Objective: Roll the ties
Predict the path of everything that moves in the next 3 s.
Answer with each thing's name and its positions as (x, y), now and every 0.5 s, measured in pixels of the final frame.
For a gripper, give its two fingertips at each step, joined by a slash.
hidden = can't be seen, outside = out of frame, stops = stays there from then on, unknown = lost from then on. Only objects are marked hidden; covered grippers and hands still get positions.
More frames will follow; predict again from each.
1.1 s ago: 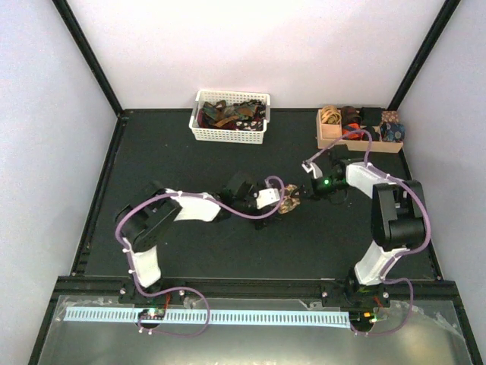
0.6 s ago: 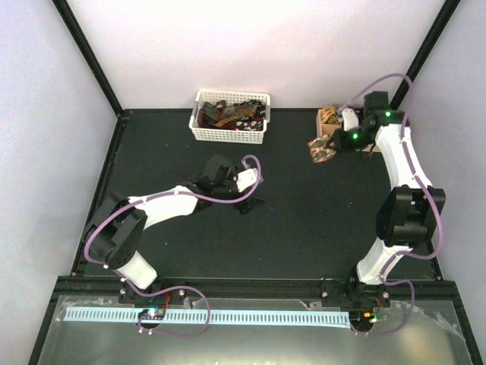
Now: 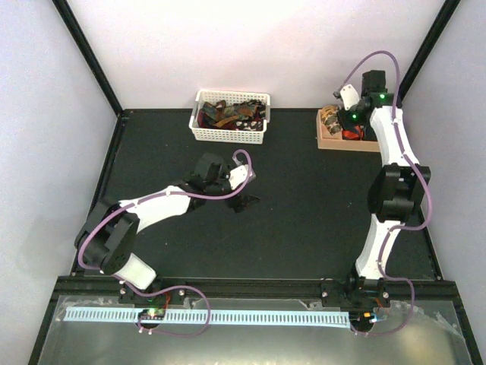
rolled brown patterned tie: (332, 123) (331, 128) (331, 132) stops
robot's left gripper: (247, 177)/(259, 200) (246, 177)/(258, 199) (244, 177)/(256, 198) (244, 177)/(256, 197) (242, 174)/(255, 194) (217, 128)/(236, 146) (166, 150)/(189, 155)
robot's right gripper: (340, 120)/(342, 119) (339, 112)/(340, 110) (334, 130)/(335, 128) (335, 134)/(335, 132) (335, 139)/(337, 120) (337, 107)/(353, 78) (330, 134)/(357, 122)

